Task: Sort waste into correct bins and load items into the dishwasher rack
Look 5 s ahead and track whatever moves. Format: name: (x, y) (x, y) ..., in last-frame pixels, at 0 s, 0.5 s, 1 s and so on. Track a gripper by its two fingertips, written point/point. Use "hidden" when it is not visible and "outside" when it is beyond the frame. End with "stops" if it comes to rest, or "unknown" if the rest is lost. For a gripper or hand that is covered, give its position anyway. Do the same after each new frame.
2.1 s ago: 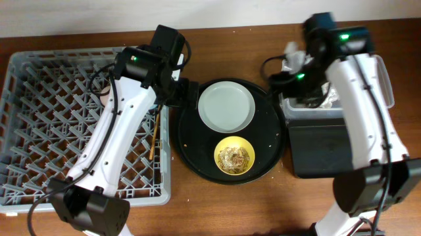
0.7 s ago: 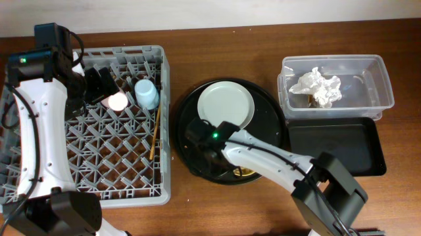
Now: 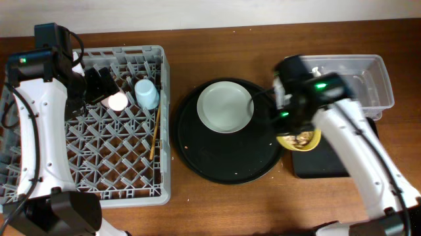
yellow bowl: (298, 132) (315, 132) (328, 129) (338, 125) (332, 131) (329, 134) (287, 132) (240, 143) (205, 151) stops
food scraps: (298, 136) (320, 138) (329, 145) (335, 153) stops
left gripper: (107, 70)/(117, 91) (107, 70)/(117, 91) (107, 70)/(117, 91) (107, 70)/(117, 91) (107, 70)/(117, 91) (107, 70)/(117, 91) (107, 70)/(117, 91) (107, 70)/(117, 91) (108, 69)/(119, 90) (146, 73)/(154, 95) (233, 108)/(235, 130)
right gripper: (277, 129)/(283, 131) (309, 124)/(312, 128) (330, 122)/(332, 127) (348, 121)/(349, 127) (345, 124)/(347, 128) (340, 125)/(343, 130) (279, 123)/(282, 128) (243, 124)/(250, 131) (252, 113)/(259, 125) (360, 82)/(353, 103) (383, 87)/(371, 106)

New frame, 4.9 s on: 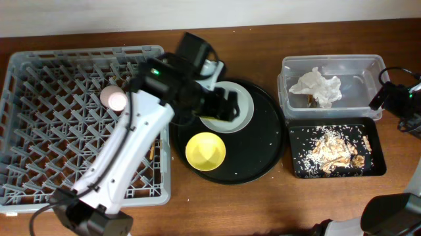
yellow bowl: (205, 151) hidden (205, 153) (207, 146) (197, 122) (169, 118) (149, 122) (138, 128) (135, 136) (129, 143) (126, 146)
left gripper: (236, 94)/(234, 118) (226, 147)/(241, 161) (220, 155)/(233, 168) (221, 153)/(230, 161) (212, 124)/(217, 129) (178, 110)/(180, 115) (149, 114)/(151, 118) (134, 119)/(135, 123) (128, 127)/(130, 130) (121, 135)/(122, 138) (106, 133)/(101, 144)

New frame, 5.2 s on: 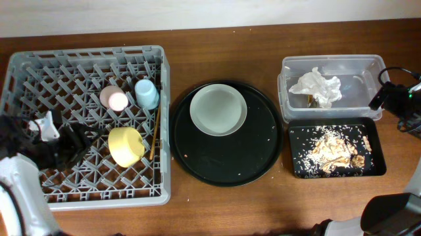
pale grey plate: (218, 109) (218, 109) (218, 109) (218, 109) (218, 109) (218, 109) (218, 109) (218, 109) (218, 111) (199, 80) (151, 65)
left gripper: (99, 130)/(91, 146) (128, 128)/(129, 147) (124, 131)/(116, 149) (145, 110)/(141, 129) (196, 96)/(195, 117) (229, 107)/(236, 122) (237, 117)/(246, 127) (238, 120)/(245, 128) (239, 121)/(244, 127) (219, 79)/(224, 84) (153, 53)/(156, 57)

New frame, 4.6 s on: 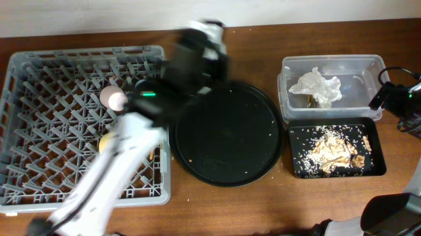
pale grey plate: (195, 72) (140, 63) (126, 67) (122, 64) (120, 54) (123, 56) (127, 50) (131, 45) (134, 56) (136, 64) (135, 65)
left gripper: (214, 68)/(218, 73) (138, 49)/(140, 53) (119, 50)/(120, 54) (114, 48)/(115, 52) (114, 41)/(115, 44) (121, 41)/(122, 44) (125, 35)/(126, 39) (127, 31)/(128, 35) (129, 37)/(130, 41) (122, 26)/(122, 40) (122, 24)/(120, 42)

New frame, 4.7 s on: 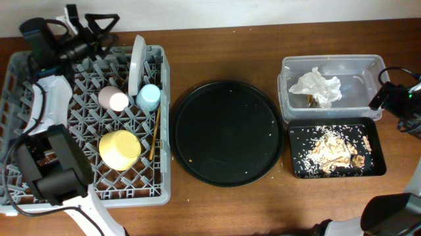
pale grey plate: (137, 66) (134, 65) (131, 65) (126, 66) stops
left gripper: (118, 16)/(116, 38) (125, 29)/(122, 44) (133, 43)/(128, 51) (119, 29)/(113, 39) (103, 7)/(95, 32) (107, 29)/(97, 50) (110, 41)/(99, 59) stops
right gripper: (383, 87)/(371, 106) (383, 87)/(371, 106) (383, 87)/(371, 106) (383, 87)/(371, 106) (383, 87)/(371, 106) (368, 85)/(357, 108) (346, 88)/(342, 111) (317, 116)/(340, 120) (293, 139)/(337, 128) (290, 144)/(330, 133) (286, 149)/(323, 137)

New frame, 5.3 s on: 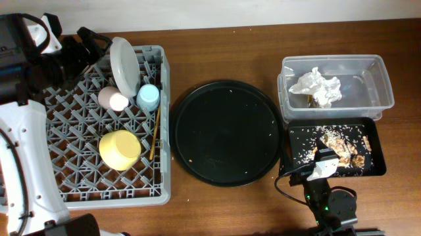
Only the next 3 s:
left gripper: (110, 41)/(99, 59) (99, 78)/(105, 87) (88, 115)/(111, 116) (82, 145)/(118, 140) (94, 150)/(132, 146) (101, 153)/(140, 149) (101, 153)/(140, 149)

